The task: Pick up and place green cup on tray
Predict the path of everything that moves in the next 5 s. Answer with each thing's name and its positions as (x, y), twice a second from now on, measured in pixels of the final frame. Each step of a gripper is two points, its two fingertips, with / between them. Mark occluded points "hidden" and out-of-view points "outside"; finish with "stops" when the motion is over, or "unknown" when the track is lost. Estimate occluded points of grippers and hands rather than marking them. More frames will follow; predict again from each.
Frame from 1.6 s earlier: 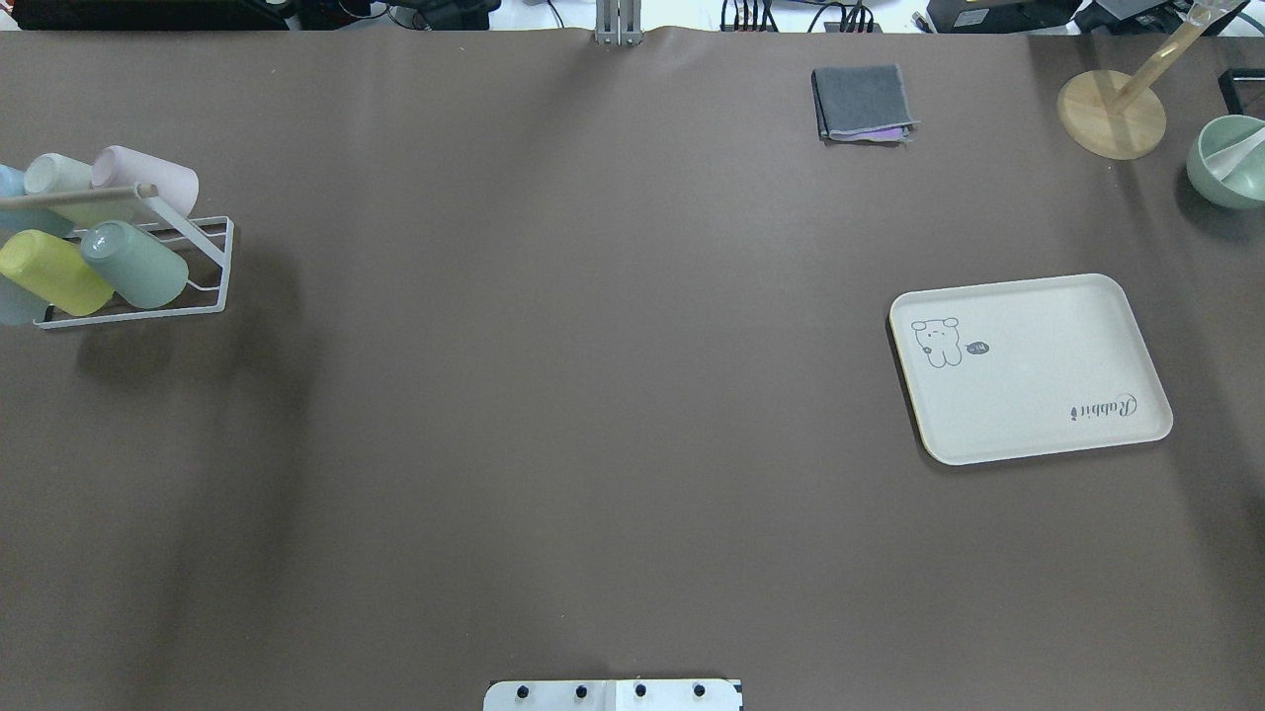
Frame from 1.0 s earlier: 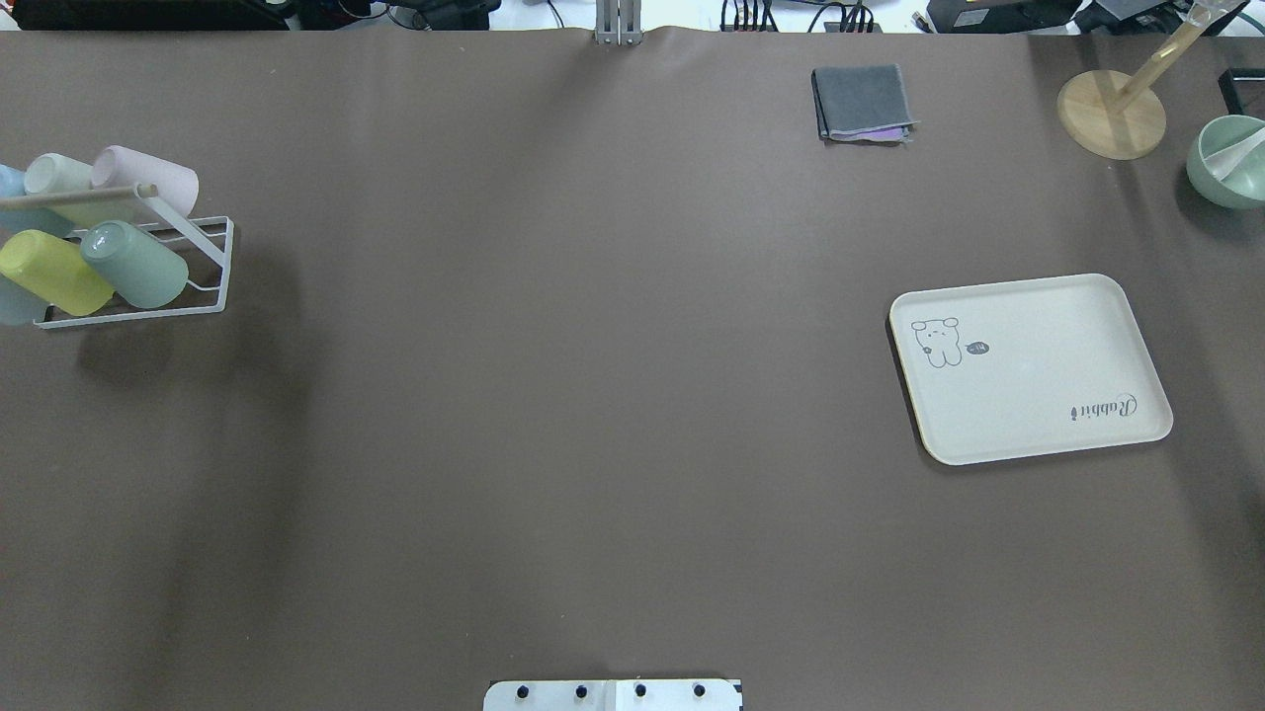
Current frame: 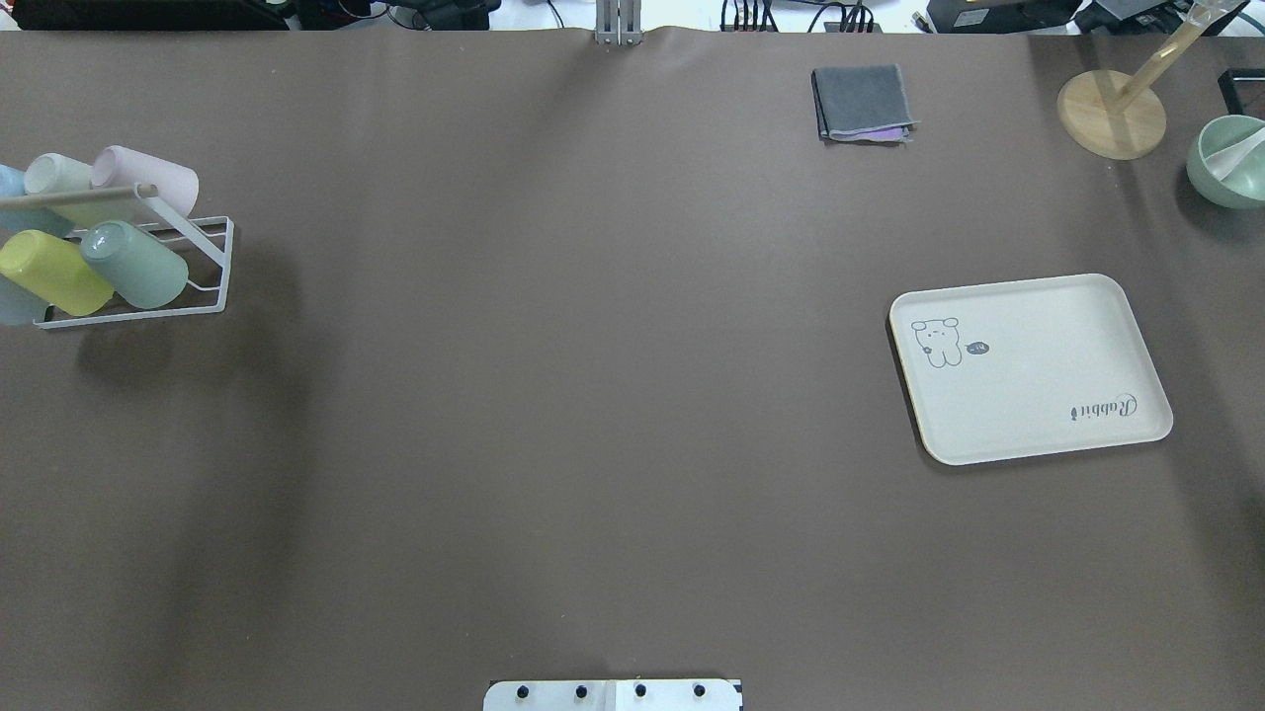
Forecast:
robot's left gripper: outside outside outside outside outside outside outside (32, 197)/(29, 291) (106, 206)/(72, 288) (145, 225)/(85, 290) (162, 244)/(97, 301)
robot's right gripper: outside outside outside outside outside outside outside outside (1218, 311)/outside (1172, 333)/(1241, 332) (1146, 343)/(1212, 341)

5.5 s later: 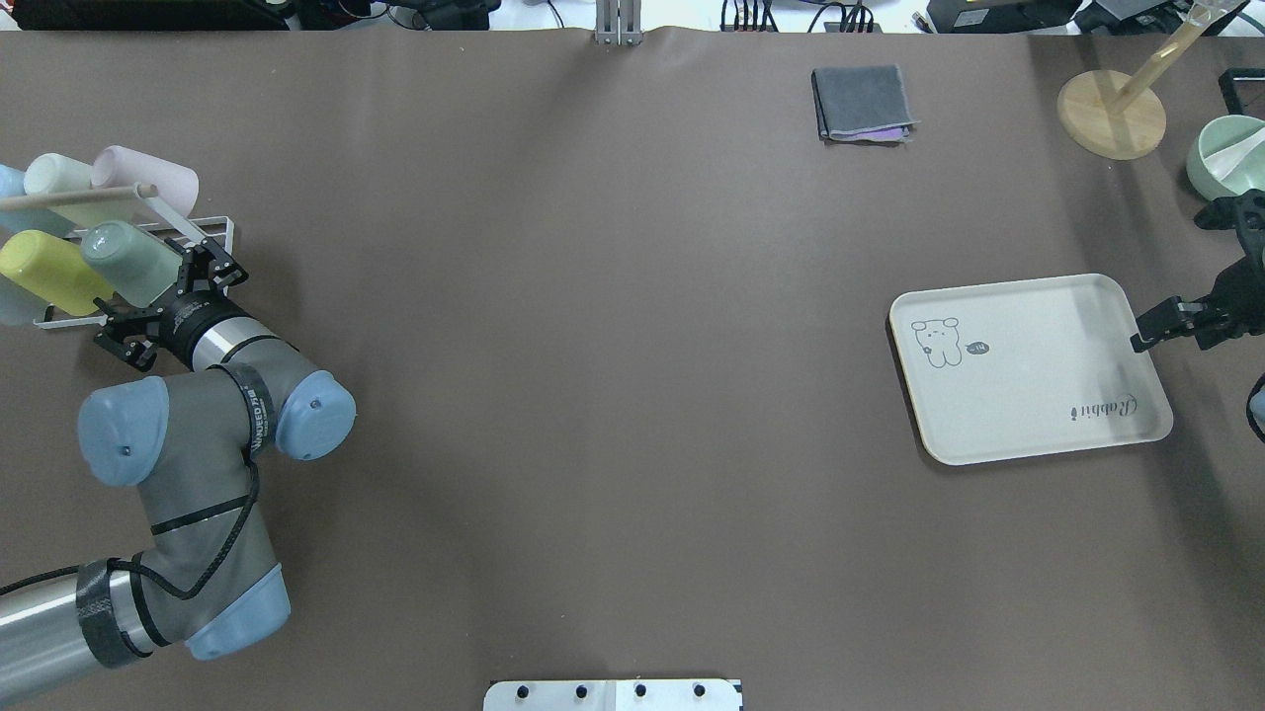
green cup: (134, 263) (134, 263) (134, 263) (130, 260) (129, 256) (101, 243) (60, 224) (53, 194) (139, 165) (207, 152) (257, 164)
white rabbit tray: (1030, 369) (1030, 369) (1030, 369) (1028, 365) (1016, 363) (889, 349) (710, 327) (628, 363) (598, 394) (598, 423) (611, 427)
robot's left gripper: (166, 244)/(100, 298) (176, 250)/(113, 302) (177, 250)/(115, 300) (172, 250)/(117, 294) (165, 249)/(124, 283) (152, 233)/(110, 269) (106, 217)/(61, 257) (106, 177)/(62, 222) (200, 158)/(164, 208) (261, 144)/(237, 198) (297, 141)/(288, 195)
robot's right gripper: (1135, 346)/(1197, 343) (1123, 347)/(1179, 344) (1125, 351)/(1161, 349) (1132, 355)/(1141, 354) (1120, 349)/(1124, 349) (1014, 309)/(1018, 309) (844, 318)/(848, 319) (750, 358)/(754, 359) (723, 383)/(727, 383) (724, 407)/(727, 407) (744, 415)/(747, 415)

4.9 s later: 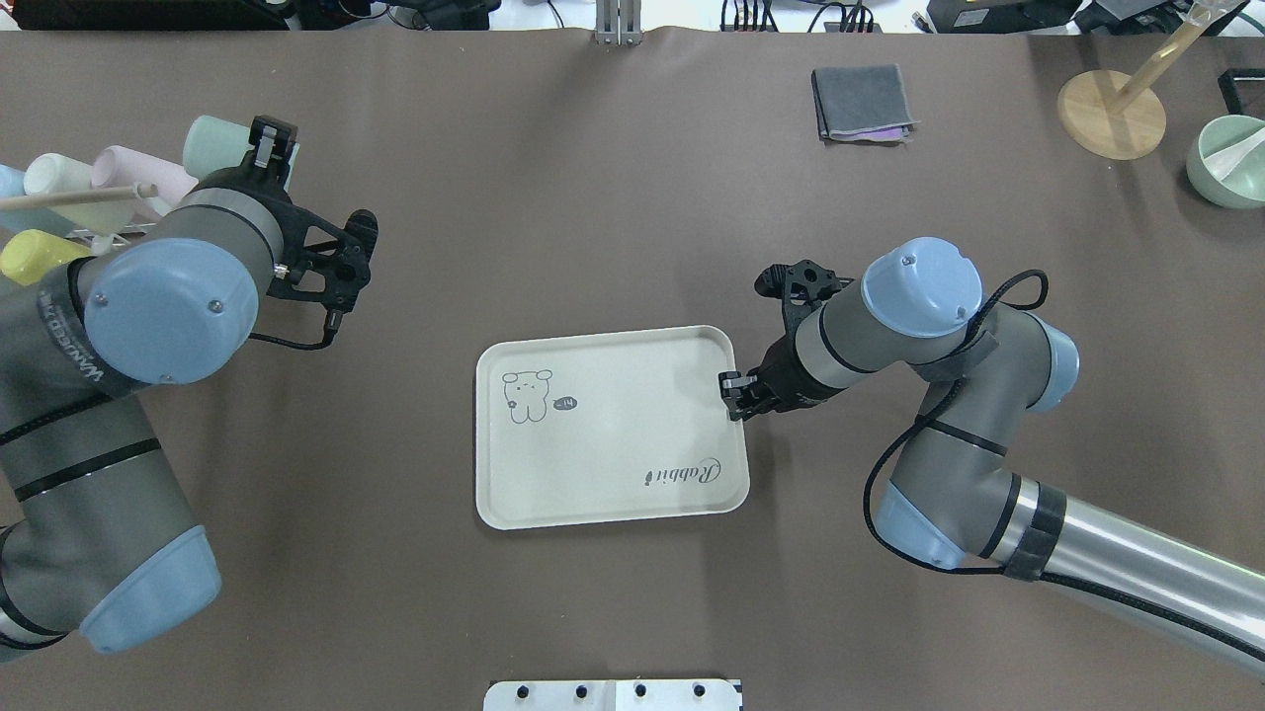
green cup: (237, 154) (350, 207) (452, 271) (514, 308) (575, 344) (630, 376) (625, 360) (619, 370) (624, 383) (612, 389) (591, 394)
robot's left gripper: (292, 141)/(279, 196) (354, 174)/(352, 230) (449, 237)/(456, 296) (575, 320)/(586, 382) (627, 352)/(642, 411) (621, 345)/(641, 395) (616, 339)/(638, 384) (613, 351)/(633, 396) (619, 360)/(639, 406) (602, 357)/(627, 417) (585, 355)/(613, 424)
robot's right gripper: (741, 414)/(745, 415) (764, 414)/(800, 417) (920, 376)/(985, 384) (1173, 367)/(1241, 362) outside outside outside outside outside outside outside

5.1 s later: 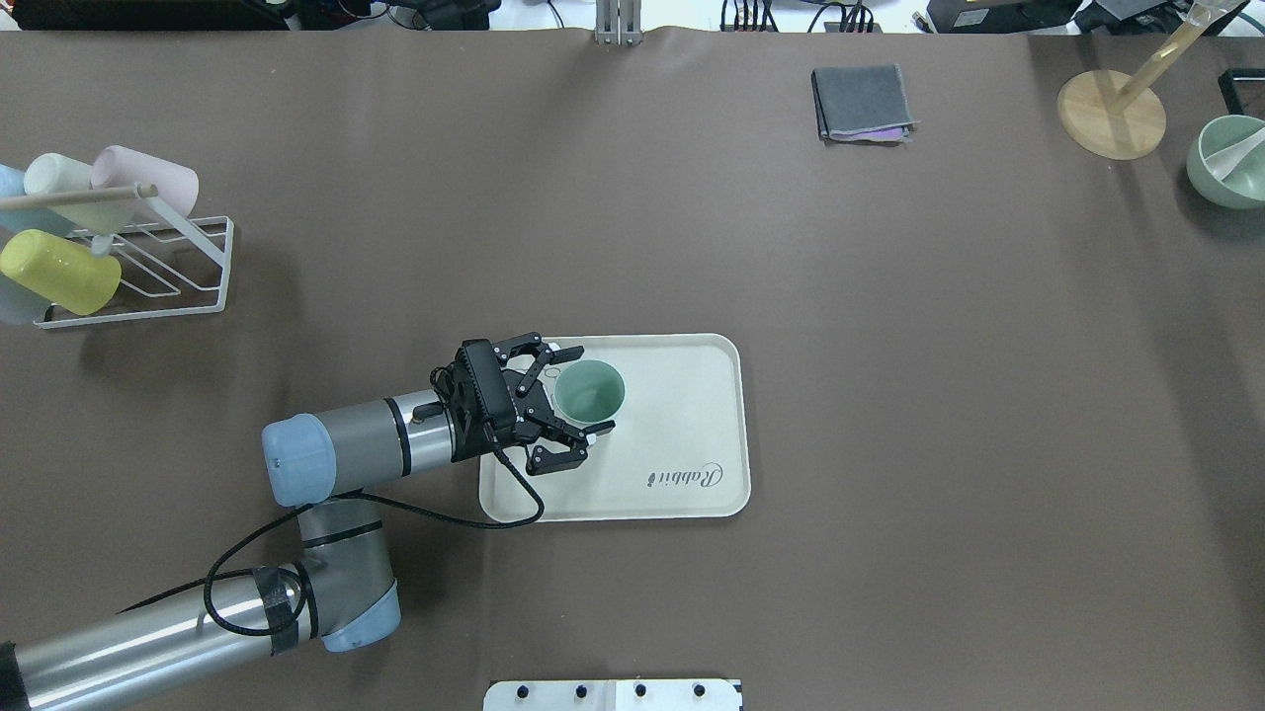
robot's left gripper: (586, 355)/(613, 424) (598, 348)/(627, 419) (600, 296)/(636, 366) (523, 242)/(566, 308) (399, 200)/(451, 266) (343, 194)/(400, 260) (278, 164)/(349, 219) (73, 135)/(157, 163) outside outside outside

